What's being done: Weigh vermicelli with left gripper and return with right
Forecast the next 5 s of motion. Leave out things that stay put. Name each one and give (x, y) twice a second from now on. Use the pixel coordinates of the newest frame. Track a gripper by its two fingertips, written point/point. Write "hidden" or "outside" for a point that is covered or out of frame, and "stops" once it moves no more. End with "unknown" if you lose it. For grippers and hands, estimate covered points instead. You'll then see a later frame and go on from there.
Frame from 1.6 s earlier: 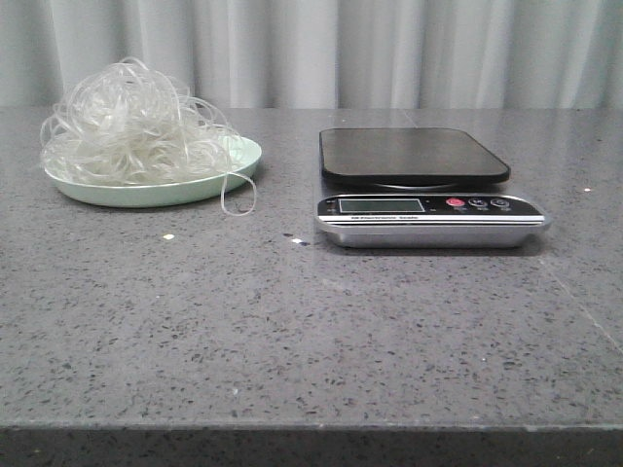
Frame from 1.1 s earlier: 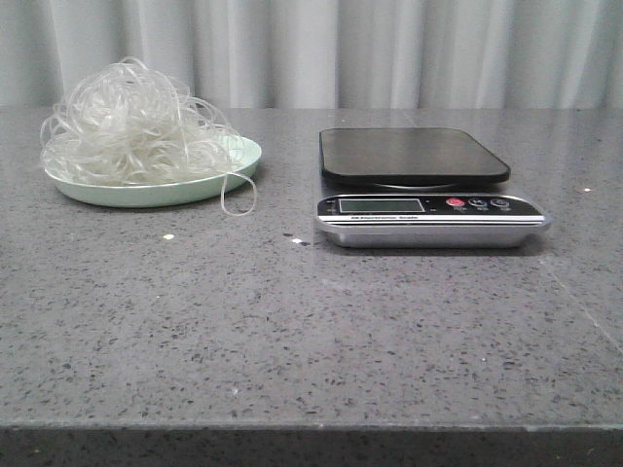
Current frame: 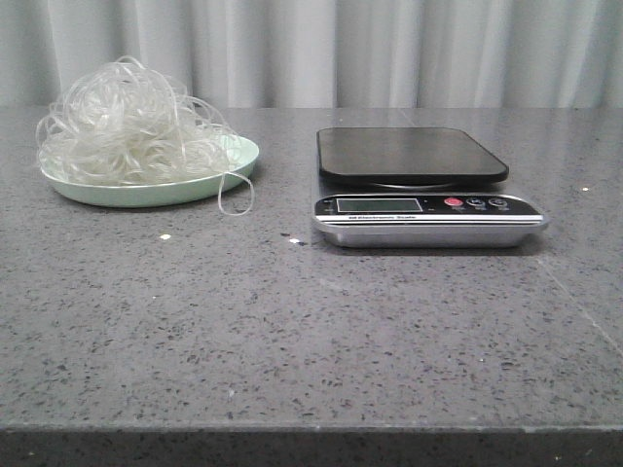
white vermicelli bundle: (136, 131) (136, 131) (136, 131) (137, 133) (142, 139) (147, 130) (149, 109) (276, 28) (350, 46) (382, 80) (414, 115)
left black gripper: outside outside outside (70, 105)/(134, 120) (90, 125)/(147, 140) (111, 108)/(157, 123) (122, 53)/(158, 67) outside outside outside (373, 72)/(412, 84)

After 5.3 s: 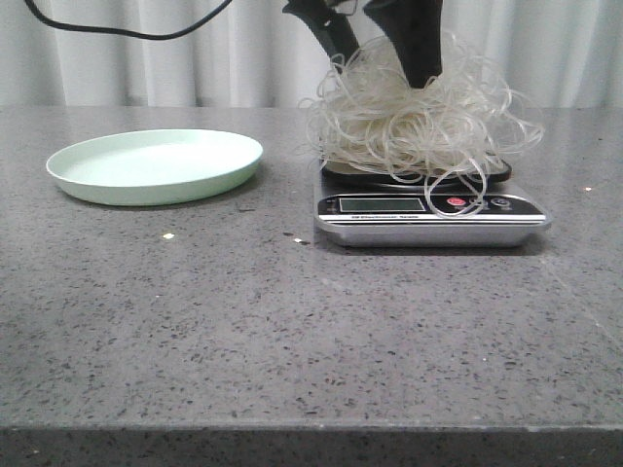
white vermicelli bundle: (416, 112) (412, 108) (412, 108) (412, 108) (412, 108) (412, 108) (412, 108) (412, 108) (412, 108) (409, 121) (409, 127)
right black gripper: outside outside outside outside outside outside outside outside (343, 25)/(412, 25) (339, 100)/(411, 82) (349, 125)/(403, 105)

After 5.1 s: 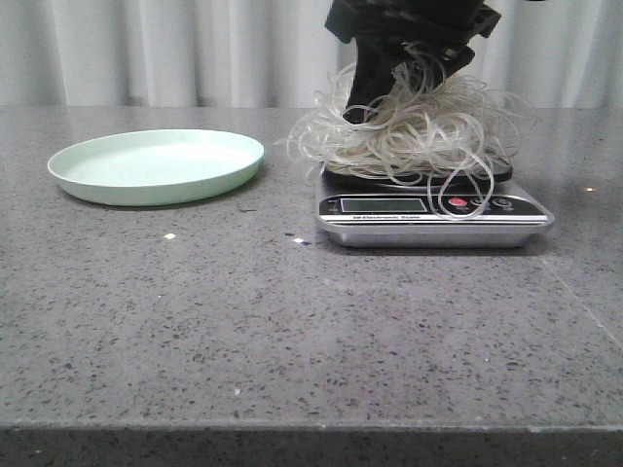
white vermicelli bundle: (409, 127) (400, 92) (381, 40) (264, 20) (156, 98) (163, 124) (165, 135) (158, 133) (154, 131) stops
right black gripper: (353, 124)/(400, 106) outside outside outside (120, 16)/(164, 18) (127, 84)/(174, 78) (124, 115)/(185, 106) (131, 64)/(199, 66) outside outside outside

